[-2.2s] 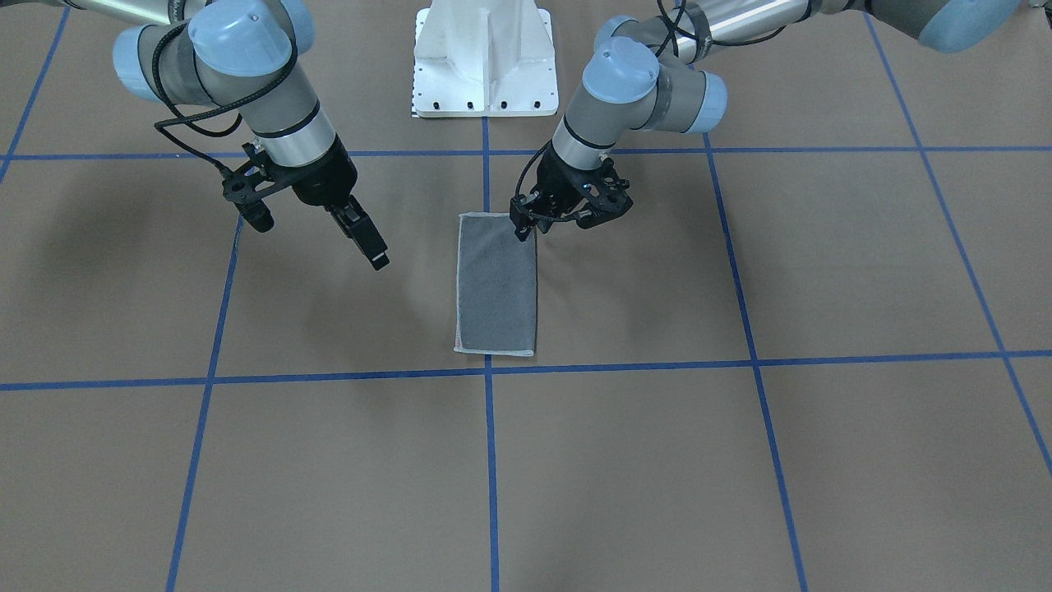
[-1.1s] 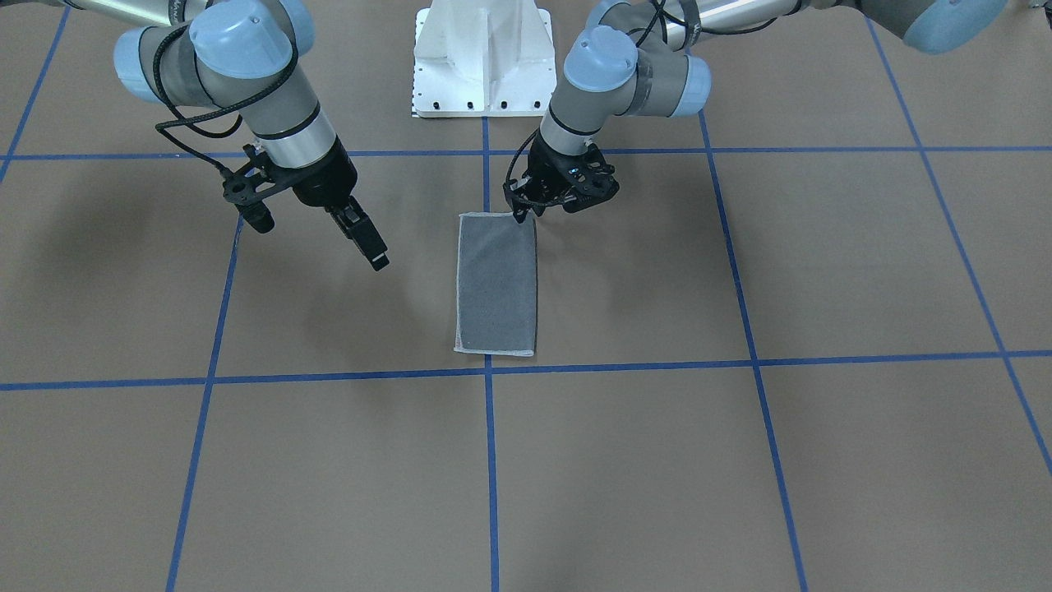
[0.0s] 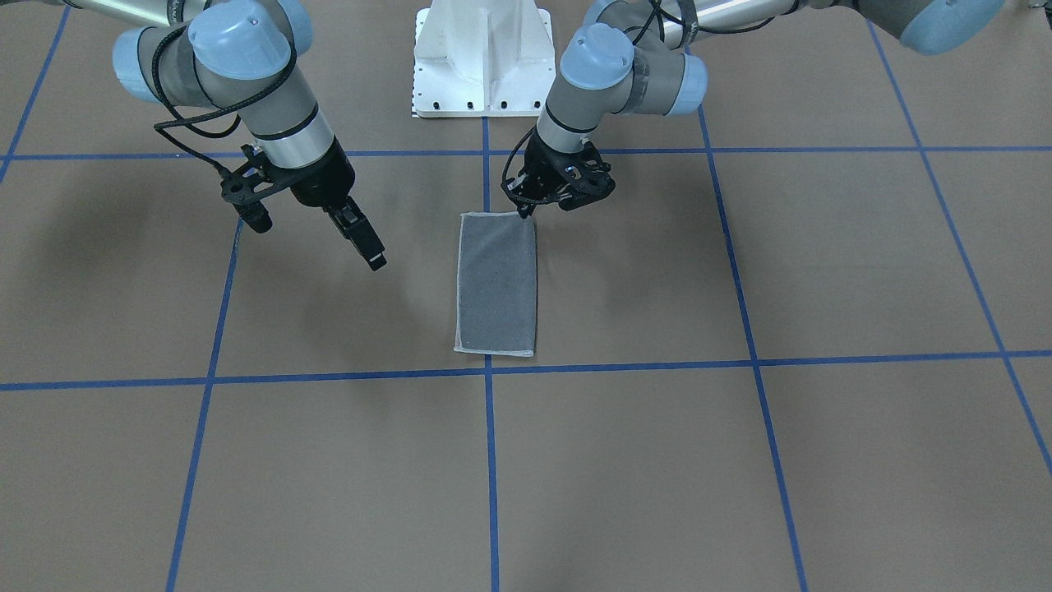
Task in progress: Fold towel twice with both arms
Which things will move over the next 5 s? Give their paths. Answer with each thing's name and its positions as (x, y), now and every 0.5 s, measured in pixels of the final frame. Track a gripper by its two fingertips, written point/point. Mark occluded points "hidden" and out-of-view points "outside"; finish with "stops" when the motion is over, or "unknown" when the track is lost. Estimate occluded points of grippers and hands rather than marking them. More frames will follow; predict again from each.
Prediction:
grey and pink towel: (496, 285) (496, 286) (496, 288) (496, 293) (495, 308) (495, 322) (493, 333) (492, 343) stops
robot's left gripper: (521, 215)/(521, 215) (517, 213)/(517, 213) (504, 206)/(504, 206) (502, 225)/(502, 226) (489, 257)/(489, 257) (491, 304)/(490, 304) (481, 335)/(481, 335) (499, 366)/(494, 369) (519, 365)/(476, 389) (529, 347)/(481, 371) (596, 289)/(555, 306)
robot's right gripper: (381, 264)/(353, 230) (379, 265)/(352, 230) (372, 265)/(345, 230) (350, 265)/(323, 231) (325, 268)/(296, 235) (319, 269)/(290, 236) (317, 270)/(287, 237) (316, 270)/(287, 237) (317, 271)/(288, 238) (346, 285)/(316, 252) (407, 337)/(376, 304)

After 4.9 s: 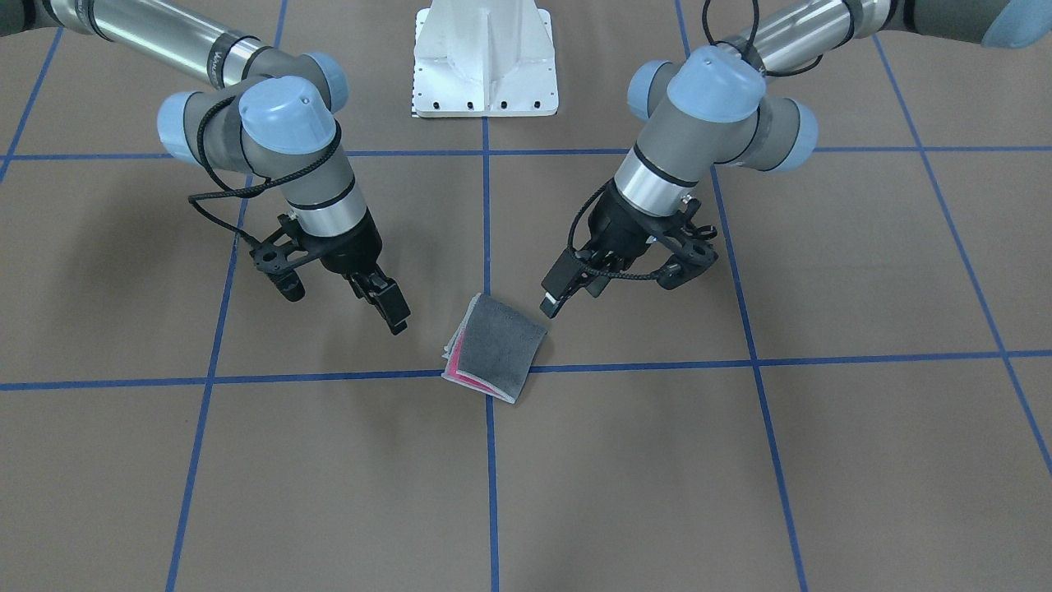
robot's left gripper: (586, 298)/(544, 316) (608, 278)/(568, 294) stops
robot's right gripper: (398, 326)/(366, 293) (438, 367)/(407, 333) (452, 374)/(421, 341) (463, 377)/(439, 352) (465, 381)/(444, 358) (466, 386)/(445, 363) (464, 386)/(443, 364) (460, 382)/(449, 370) (461, 371)/(460, 370) (452, 362)/(452, 361) (453, 364)/(445, 355)

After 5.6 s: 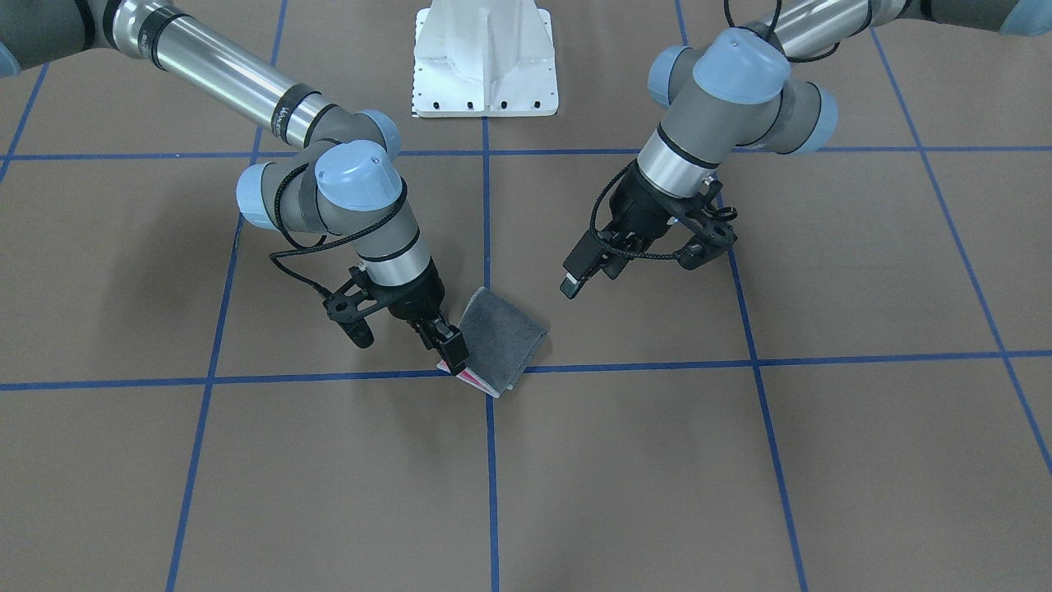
grey and pink towel: (495, 342) (495, 342) (495, 342) (495, 342) (495, 342) (503, 339) (513, 336) (522, 332) stops
robot's left gripper: (598, 284)/(557, 301) (550, 319)/(506, 340) (518, 328)/(473, 347) (511, 335)/(466, 354) (517, 340)/(473, 360) (539, 330)/(498, 349) (547, 316)/(506, 335) (544, 312)/(502, 330) (557, 306)/(515, 326) (538, 318)/(494, 340) (544, 312)/(499, 336)
robot's right gripper: (441, 374)/(409, 341) (345, 390)/(314, 354) (289, 398)/(259, 362) (280, 396)/(250, 359) (275, 395)/(246, 359) (275, 394)/(245, 358) (275, 395)/(245, 358) (283, 392)/(253, 357) (374, 371)/(338, 341) (340, 383)/(305, 352) (283, 398)/(250, 365)

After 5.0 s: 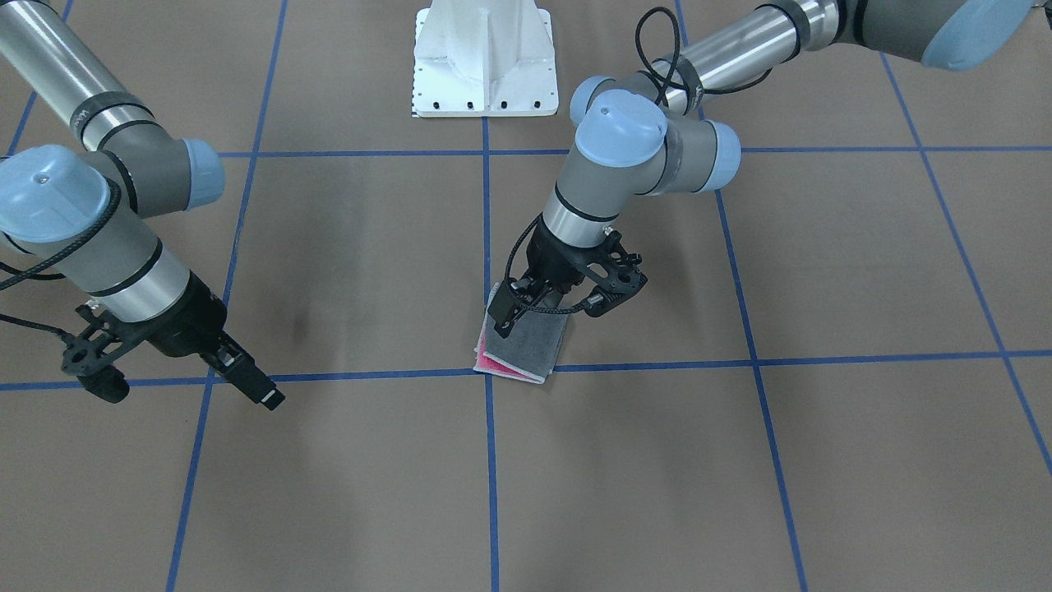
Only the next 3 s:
robot's left gripper: (547, 309)/(501, 333) (634, 272)/(579, 282) (786, 271)/(719, 272) (941, 281)/(869, 273) outside/(989, 241) outside/(1019, 223) outside/(1024, 220)
robot's right gripper: (278, 400)/(244, 366) (156, 411)/(114, 386) (15, 396)/outside outside outside outside outside

